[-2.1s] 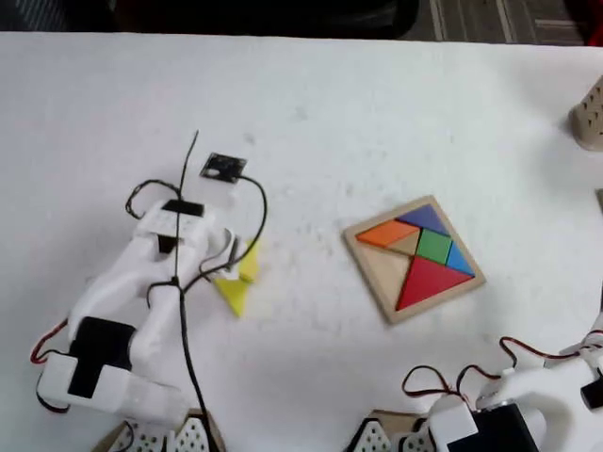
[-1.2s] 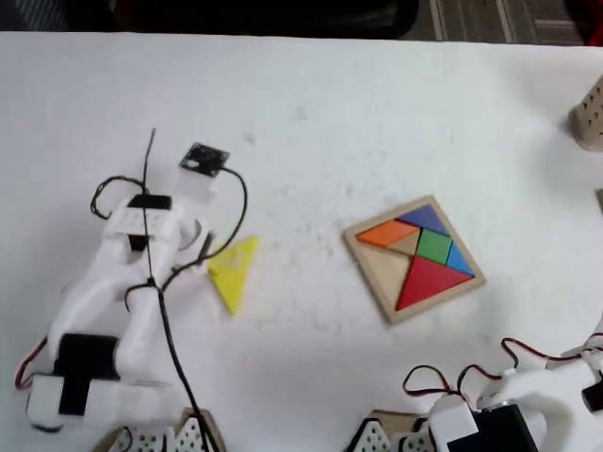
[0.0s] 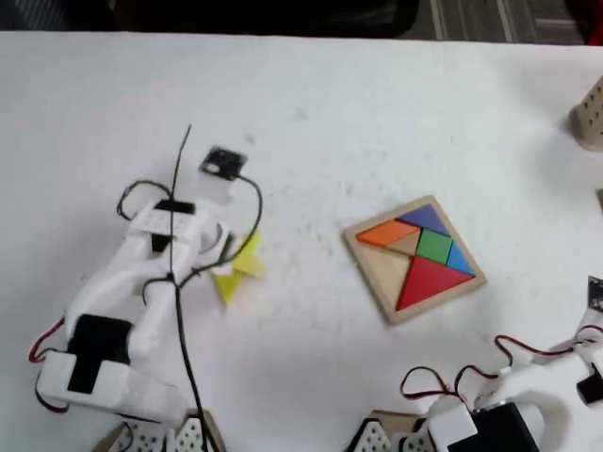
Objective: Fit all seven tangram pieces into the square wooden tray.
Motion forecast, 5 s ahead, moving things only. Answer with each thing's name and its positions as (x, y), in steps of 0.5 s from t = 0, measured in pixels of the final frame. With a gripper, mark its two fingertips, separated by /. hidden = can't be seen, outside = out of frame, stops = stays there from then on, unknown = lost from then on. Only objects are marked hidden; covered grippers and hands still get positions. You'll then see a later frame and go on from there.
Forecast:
large yellow triangle tangram piece: (231, 264) (231, 264) (229, 259) hidden hidden hidden (221, 244) (221, 235) (220, 233) (220, 233) (204, 246)
left gripper: (263, 274)/(203, 252) (264, 277)/(203, 253) (227, 263)/(200, 251) (228, 267)/(211, 259) (242, 277)/(226, 269) (255, 286)/(241, 279) (207, 269)/(194, 264) (177, 247)/(164, 246) (200, 233)/(185, 237) (268, 190)/(210, 226) (243, 208)/(197, 229)

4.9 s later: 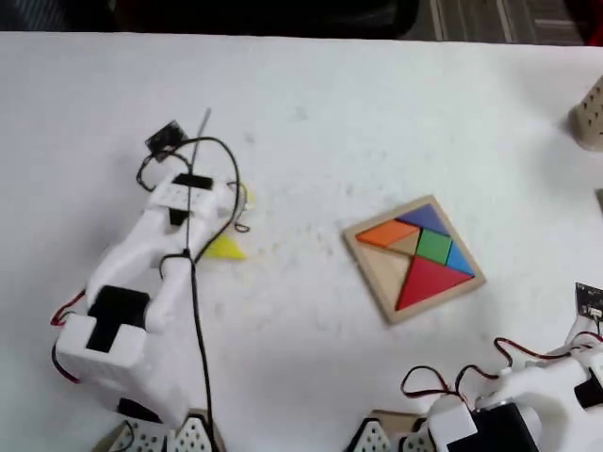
large yellow triangle tangram piece: (210, 240) (182, 272) (171, 284) (171, 283) (196, 265) (207, 259) (208, 259) (208, 260) (208, 260) (211, 257) (213, 249)
left gripper: (251, 197)/(200, 221) (214, 252)/(188, 258) (162, 289)/(146, 292) (148, 293)/(128, 297) (187, 250)/(167, 252) (208, 243)/(189, 239) (220, 249)/(191, 242) (231, 255)/(191, 246) (242, 261)/(190, 250) (239, 267)/(195, 256) (241, 255)/(197, 250)
right gripper: (574, 372)/(564, 367) (574, 372)/(564, 367) (570, 368)/(560, 364) (568, 365)/(558, 362) (569, 365)/(558, 362) (565, 363)/(554, 359) (559, 360)/(548, 356) (553, 356)/(542, 354) (547, 352)/(535, 351) stops

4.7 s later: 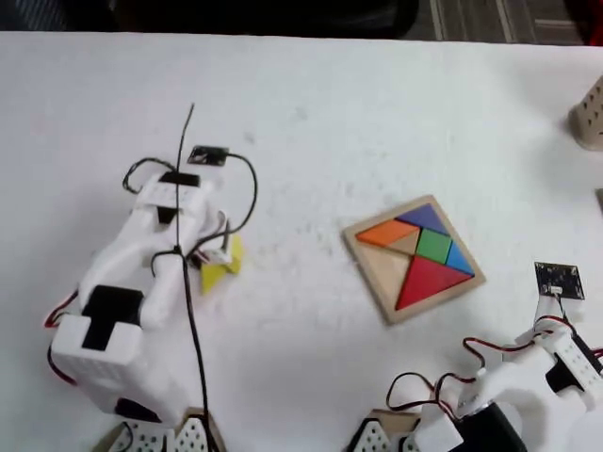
large yellow triangle tangram piece: (213, 255) (214, 244) (214, 240) (214, 240) hidden (185, 194) (185, 194) (189, 213) (189, 234) (182, 261) (180, 266)
left gripper: (236, 269)/(198, 258) (245, 245)/(196, 245) (262, 233)/(197, 244) (253, 234)/(196, 240) (229, 235)/(195, 231) (193, 190)/(168, 197) (187, 169)/(168, 182) (211, 188)/(187, 194) (214, 206)/(193, 209) (211, 240)/(182, 236) (210, 257)/(169, 251)

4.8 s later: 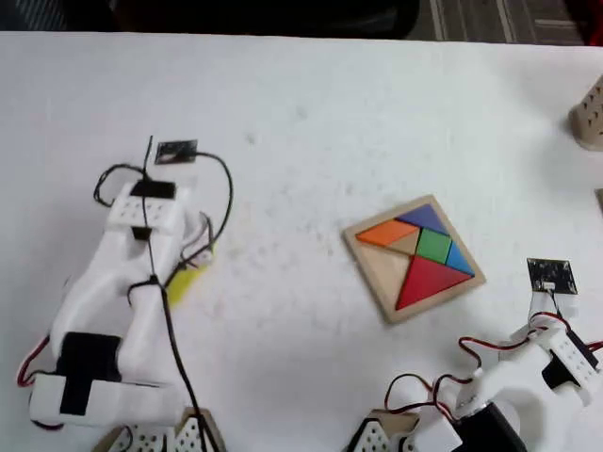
large yellow triangle tangram piece: (180, 266) (180, 266) (180, 266) (182, 263) (184, 259) (195, 261) (220, 270) (230, 273) stops
left gripper: (209, 256)/(171, 249) (211, 257)/(166, 254) (212, 258)/(160, 259) (207, 253)/(162, 251) (202, 248)/(165, 244) (211, 250)/(174, 243) (243, 263)/(193, 252) (266, 268)/(211, 256) (279, 270)/(217, 258) (269, 282)/(207, 266) (269, 283)/(208, 266)

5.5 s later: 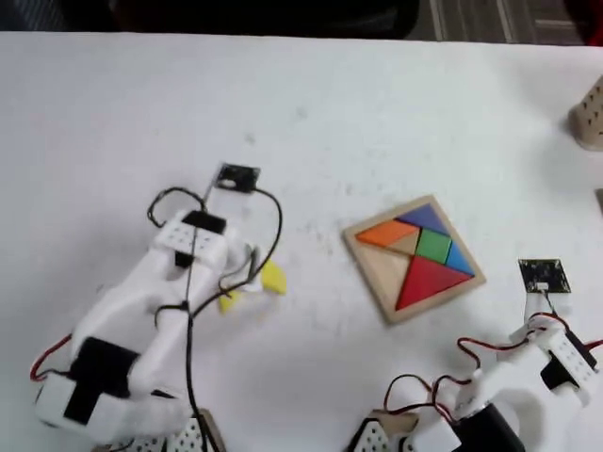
large yellow triangle tangram piece: (230, 273) (230, 269) (229, 266) (228, 262) (220, 250) (199, 225) hidden hidden hidden hidden hidden
left gripper: (284, 291)/(220, 274) (270, 288)/(218, 271) (257, 284)/(215, 267) (249, 282)/(214, 266) (240, 278)/(210, 264) (213, 260)/(191, 253) (192, 224)/(173, 223) (193, 202)/(169, 206) (203, 190)/(170, 199) (213, 179)/(172, 192) (215, 172)/(170, 190)

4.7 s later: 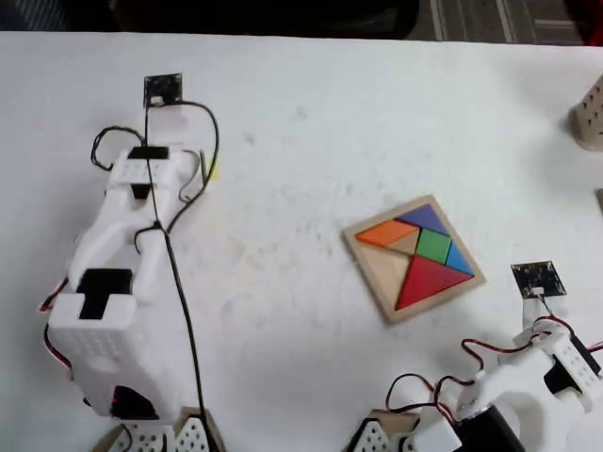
left gripper: (217, 175)/(172, 190) (215, 170)/(169, 189) (213, 162)/(164, 188) (208, 144)/(159, 184) (208, 149)/(164, 192) (193, 158)/(158, 184) (183, 156)/(151, 180) (174, 151)/(143, 178) (163, 136)/(133, 176) (151, 113)/(120, 173) (153, 119)/(126, 180)
right gripper: (541, 348)/(529, 351) (540, 348)/(529, 352) (534, 350)/(525, 355) (533, 350)/(524, 357) (533, 350)/(524, 357) (538, 359)/(528, 366) (540, 363)/(530, 370) (540, 365)/(531, 371) (540, 365)/(531, 372) (539, 365)/(530, 373) (538, 372)/(530, 380)

